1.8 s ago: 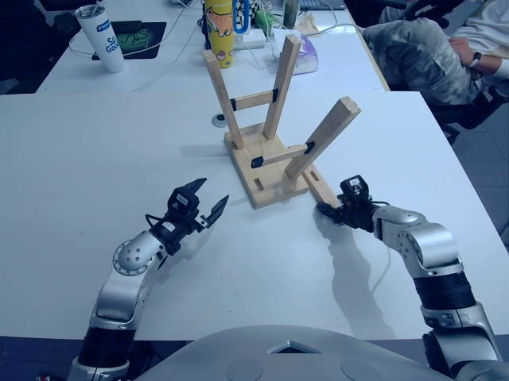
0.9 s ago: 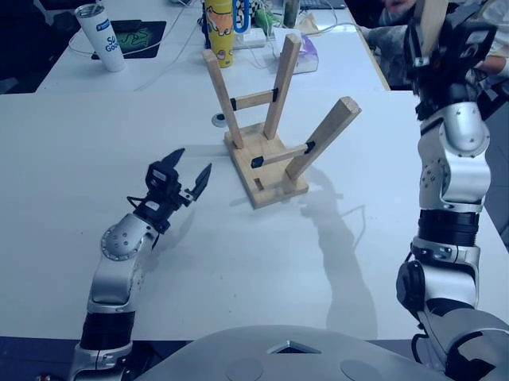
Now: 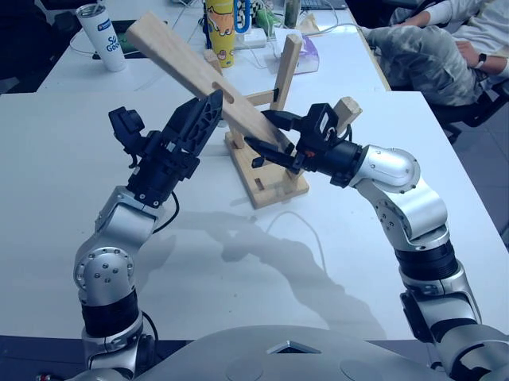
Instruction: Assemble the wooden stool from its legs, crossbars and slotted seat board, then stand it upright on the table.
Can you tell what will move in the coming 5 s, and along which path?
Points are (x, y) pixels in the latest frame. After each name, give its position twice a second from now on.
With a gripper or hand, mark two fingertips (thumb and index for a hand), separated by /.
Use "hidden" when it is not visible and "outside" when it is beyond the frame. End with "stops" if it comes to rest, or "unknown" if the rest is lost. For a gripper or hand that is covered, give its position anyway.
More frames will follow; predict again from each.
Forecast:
slotted wooden stool leg: (211, 85) (215, 113) (212, 112) (194, 113) (173, 112) (169, 112) (167, 121) (196, 131) (213, 131) (219, 127) (226, 124)
wooden stool with crossbars: (274, 137) (274, 137) (274, 137) (274, 137) (274, 137) (274, 137) (279, 126) (279, 121) (277, 119) (275, 118) (273, 118)
left gripper: (197, 98)/(220, 90) (181, 79)/(191, 64) (174, 76)/(181, 67) (155, 78)/(160, 69) (129, 80)/(131, 71) (124, 81)/(126, 73) (127, 93)/(130, 85) (164, 105)/(169, 98) (186, 103)/(192, 97) (195, 96)/(202, 90) (207, 92)/(216, 87)
right gripper: (244, 139)/(262, 112) (247, 155)/(261, 131) (246, 151)/(259, 127) (269, 110)/(289, 83) (319, 88)/(341, 81) (324, 107)/(346, 102) (326, 101)/(348, 99) (325, 98)/(346, 97) (322, 98)/(342, 97) (319, 97)/(339, 96) (317, 97)/(336, 95)
hand on the left: (403, 23)/(394, 25) (403, 23)/(394, 25) (402, 23)/(392, 25) (400, 22)/(390, 25) (396, 20)/(385, 23) (394, 18)/(383, 21) (384, 18)/(373, 23) (375, 21)/(365, 28) (371, 21)/(362, 28) (377, 14)/(368, 17) (378, 11)/(370, 12)
hand on the right: (459, 42)/(456, 44) (459, 42)/(456, 44) (459, 42)/(456, 44) (459, 42)/(456, 44) (458, 41)/(454, 44) (457, 41)/(454, 43) (459, 41)/(455, 44) (457, 40)/(454, 42) (453, 39)/(450, 41) (450, 39)/(446, 42) (447, 39)/(443, 41)

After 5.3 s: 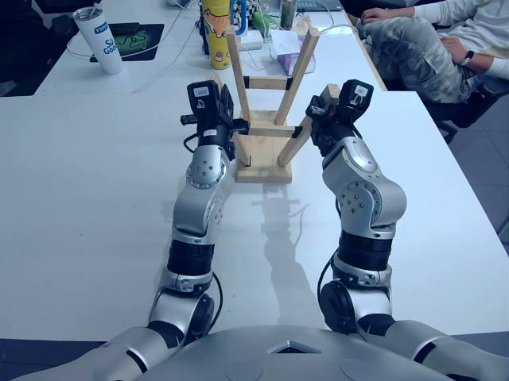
slotted wooden stool leg: (230, 121) (231, 115) (232, 117) (232, 117) (228, 120) (225, 123) (223, 125) (223, 127) (222, 127) (218, 124) (214, 121)
wooden stool with crossbars: (271, 117) (268, 115) (266, 114) (266, 111) (264, 111) (262, 112) (260, 113) (259, 114) (257, 115) (254, 115) (251, 115)
left gripper: (216, 89)/(225, 84) (221, 81)/(233, 77) (222, 84)/(234, 82) (223, 87)/(235, 85) (214, 91)/(229, 90) (206, 96)/(224, 94) (205, 103)/(224, 102) (213, 115)/(234, 116) (210, 103)/(235, 105) (192, 56)/(223, 57) (173, 10)/(212, 10)
right gripper: (314, 96)/(333, 95) (315, 97)/(334, 97) (307, 96)/(326, 95) (305, 95)/(324, 95) (300, 94)/(318, 93) (294, 93)/(313, 91) (291, 93)/(310, 90) (292, 94)/(310, 91) (291, 94)/(310, 92) (288, 93)/(307, 91) (285, 92)/(304, 90)
hand on the left: (371, 16)/(362, 20) (366, 17)/(358, 21) (368, 17)/(360, 20) (369, 17)/(361, 20) (371, 17)/(362, 21) (373, 17)/(364, 21) (373, 17)/(364, 21) (370, 16)/(361, 19) (366, 15)/(357, 19) (361, 16)/(352, 20) (356, 17)/(348, 21)
hand on the right: (444, 38)/(440, 40) (439, 37)/(435, 40) (443, 36)/(439, 39) (444, 37)/(440, 39) (446, 38)/(442, 40) (448, 38)/(444, 41) (447, 38)/(443, 40) (444, 36)/(440, 38) (440, 34)/(436, 37) (436, 33)/(432, 36) (433, 32)/(429, 35)

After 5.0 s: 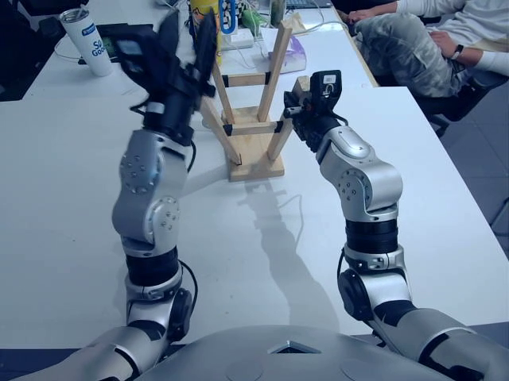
slotted wooden stool leg: (214, 121) (204, 119) (205, 113) (220, 116) (235, 119) (250, 121) (249, 121) (248, 121) (245, 121) (242, 121) (231, 121)
wooden stool with crossbars: (251, 115) (246, 114) (247, 114) (255, 114) (264, 113) (273, 112) (272, 112) (272, 112) (271, 112) (269, 112) (263, 114)
left gripper: (173, 10)/(212, 10) (134, 90)/(161, 85) (141, 106)/(165, 103) (165, 115)/(183, 113) (190, 124)/(201, 123) (215, 133)/(219, 133) (202, 114)/(206, 114) (192, 100)/(196, 99) (186, 108)/(190, 107) (161, 132)/(165, 131) (157, 131)/(161, 131)
right gripper: (285, 92)/(304, 90) (270, 100)/(293, 94) (274, 70)/(297, 66) (292, 63)/(309, 61) (311, 57)/(322, 56) (329, 50)/(335, 51) (340, 22)/(346, 23) (344, 8)/(351, 8) (342, 52)/(347, 52) (403, 108)/(407, 108) (380, 118)/(384, 117)
hand on the left: (356, 17)/(348, 21) (363, 17)/(354, 21) (371, 19)/(363, 22) (373, 19)/(364, 22) (374, 19)/(365, 22) (375, 19)/(367, 22) outside outside (373, 18)/(364, 21) stops
hand on the right: (433, 32)/(429, 35) (437, 33)/(433, 36) (448, 36)/(444, 40) (449, 37)/(445, 40) (450, 38)/(446, 40) (451, 38)/(447, 40) (449, 38)/(445, 40) stops

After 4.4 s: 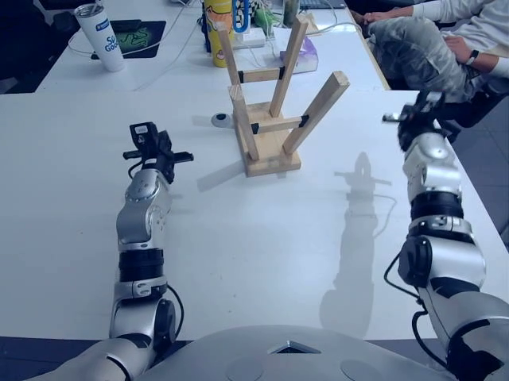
slotted wooden stool leg: (244, 121) (233, 121) (222, 121) (216, 122) (218, 122) (220, 122) (222, 123) stops
wooden stool with crossbars: (270, 112) (264, 113) (259, 115) (256, 116) (257, 117) (259, 117) (260, 118) stops
left gripper: (161, 132)/(165, 131) (157, 131)/(161, 131) (154, 131)/(157, 130) (147, 115)/(152, 115) (138, 76)/(143, 75) (129, 37)/(135, 36) outside (208, 43)/(213, 43) (192, 23)/(197, 22) (200, 56)/(204, 55) (178, 80)/(183, 79)
right gripper: (407, 106)/(412, 106) (384, 116)/(389, 115) (361, 126)/(365, 125) (352, 113)/(357, 112) (365, 67)/(369, 65) (377, 20)/(382, 19) outside (300, 48)/(304, 46) (318, 25)/(323, 24) (301, 64)/(306, 63) (343, 49)/(348, 47)
hand on the left: (372, 18)/(363, 21) (372, 18)/(363, 21) (372, 18)/(363, 21) (372, 18)/(363, 21) (372, 18)/(363, 21) (372, 18)/(363, 21) (373, 20)/(364, 23) (376, 24)/(367, 27) (377, 18)/(368, 21) (374, 33)/(364, 35) (378, 21)/(369, 22)
hand on the right: (447, 36)/(443, 40) (447, 36)/(443, 40) (447, 36)/(443, 40) (447, 37)/(443, 40) (447, 37)/(443, 40) (448, 37)/(444, 40) outside (450, 44)/(446, 46) (450, 38)/(446, 40) (444, 51)/(440, 54) (448, 43)/(444, 46)

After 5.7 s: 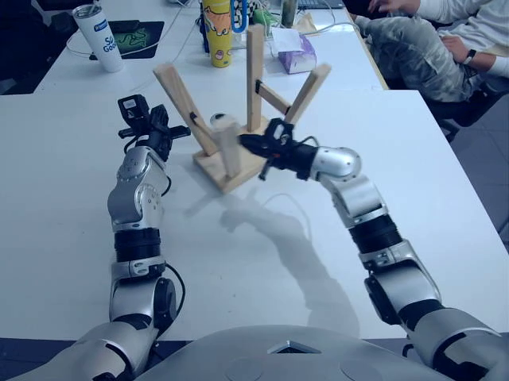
slotted wooden stool leg: (187, 110) (183, 101) (181, 101) (192, 105) (203, 109) (203, 111) (202, 111) (205, 111) (210, 112) stops
wooden stool with crossbars: (238, 125) (233, 131) (231, 131) (236, 138) (242, 145) (242, 148) (242, 148) (246, 147) (252, 147) (253, 138) (252, 127)
left gripper: (158, 106)/(163, 105) (122, 134)/(126, 133) (142, 137)/(146, 136) (159, 143)/(163, 143) (175, 150)/(179, 150) (178, 163)/(183, 163) (178, 180)/(182, 180) (186, 189)/(190, 189) (195, 190)/(199, 190) (195, 178)/(199, 179) (192, 164)/(196, 165)
right gripper: (238, 139)/(239, 136) outside (306, 86)/(310, 83) (294, 113)/(297, 110) (282, 140)/(283, 137) (313, 140)/(315, 138) (324, 167)/(327, 165) (313, 188)/(316, 185) (304, 195)/(307, 192) (305, 184)/(308, 181) (309, 169)/(312, 166)
hand on the left: (379, 9)/(369, 7) outside (376, 14)/(367, 17) (378, 15)/(368, 17) (380, 15)/(370, 18) (378, 15)/(369, 18) (378, 14)/(368, 17) (379, 15)/(369, 18) (381, 16)/(371, 19) (385, 16)/(375, 18) (390, 15)/(380, 16)

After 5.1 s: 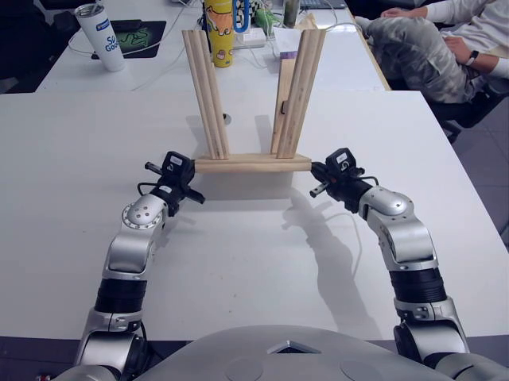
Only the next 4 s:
left gripper: (192, 161)/(196, 162) (190, 154)/(194, 154) (188, 149)/(192, 150) (189, 153)/(193, 154) (188, 164)/(192, 165) (186, 170)/(190, 171) (189, 170)/(193, 171) (192, 169)/(196, 170) (198, 166)/(202, 167)
right gripper: (310, 166)/(313, 163) (311, 158)/(314, 155) (311, 153)/(314, 150) (309, 157)/(313, 154) (312, 164)/(315, 161) (316, 167)/(320, 165) (310, 170)/(313, 167) (304, 173)/(307, 170) (304, 164)/(307, 161)
hand on the left: (391, 14)/(381, 16) (391, 14)/(381, 16) (390, 15)/(380, 16) (390, 15)/(380, 17) (390, 15)/(381, 17) (384, 16)/(375, 18) (374, 20)/(367, 20) (363, 23)/(358, 23) outside

